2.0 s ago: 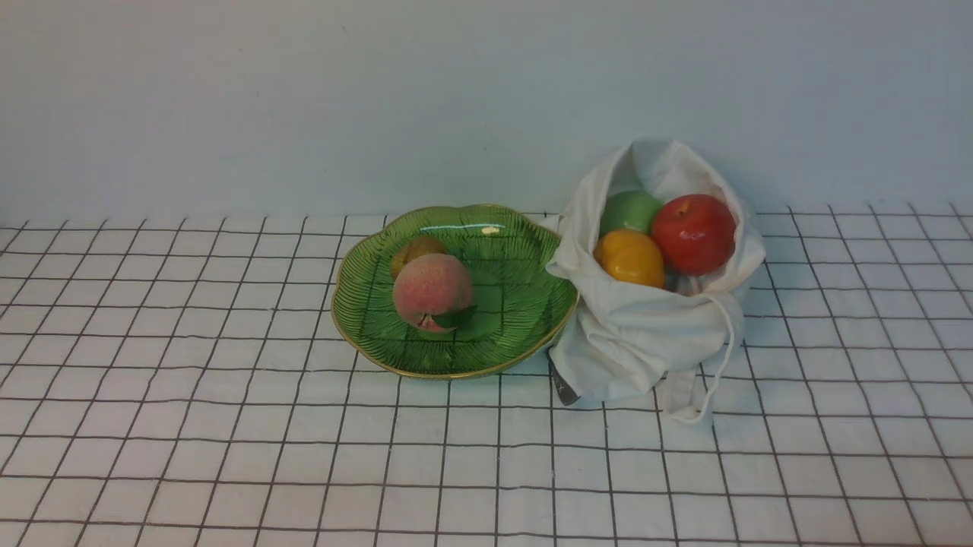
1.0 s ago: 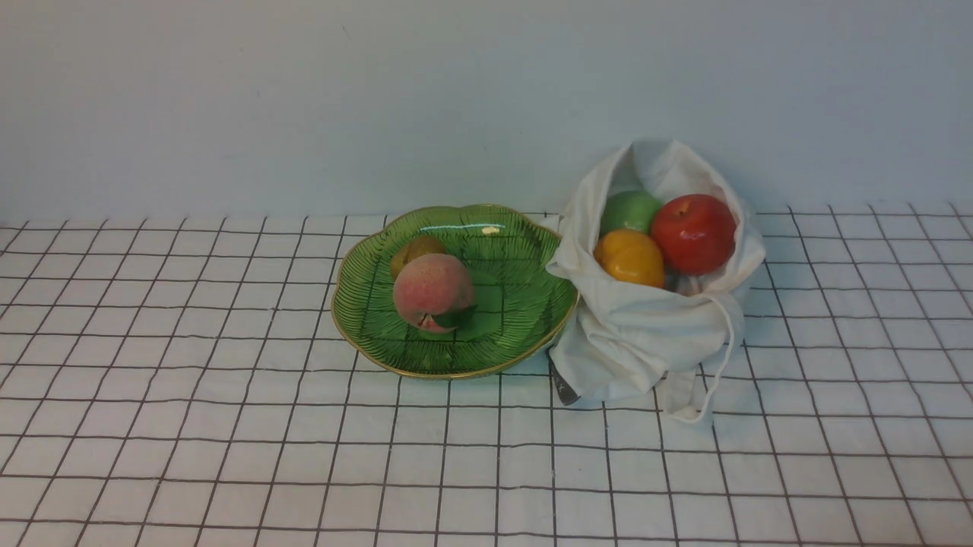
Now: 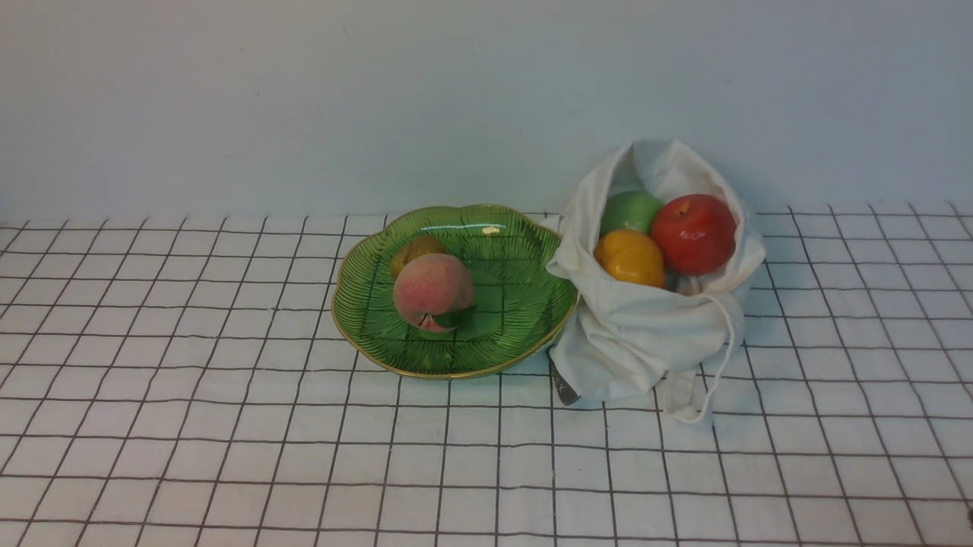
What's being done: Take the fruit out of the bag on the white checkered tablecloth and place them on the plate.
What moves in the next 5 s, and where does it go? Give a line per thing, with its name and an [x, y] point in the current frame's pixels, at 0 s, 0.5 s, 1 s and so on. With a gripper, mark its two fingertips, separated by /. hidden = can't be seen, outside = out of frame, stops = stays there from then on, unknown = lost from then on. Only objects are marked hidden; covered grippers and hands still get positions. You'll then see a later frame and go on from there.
red apple: [693, 234] [693, 234] [693, 234] [693, 234] [694, 234] [694, 236] [690, 246] [698, 229] [669, 109] [498, 235] [484, 262]
pink peach: [433, 293] [433, 293] [433, 293] [433, 293] [433, 293] [433, 293] [433, 293] [433, 293] [433, 293] [426, 293] [392, 291]
robot's right gripper: outside outside outside [755, 327]/[778, 320] [655, 236]/[717, 220] [672, 242]/[733, 221] [667, 250]/[724, 228] [678, 230]/[732, 210] [650, 109]/[714, 97] [478, 250]/[529, 228] [472, 279]/[535, 251]

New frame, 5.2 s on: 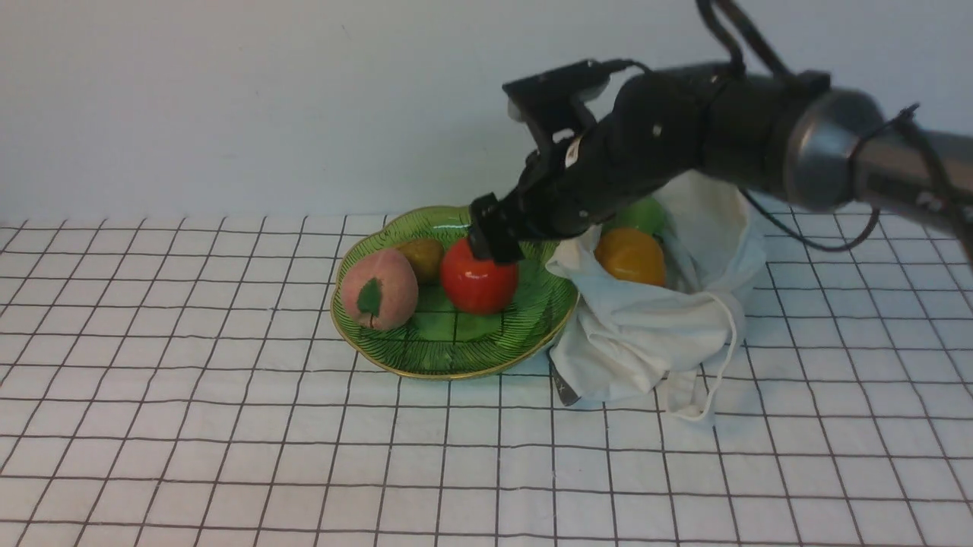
robot's right gripper: [477, 249]/[540, 220] outside outside outside outside outside outside outside stops

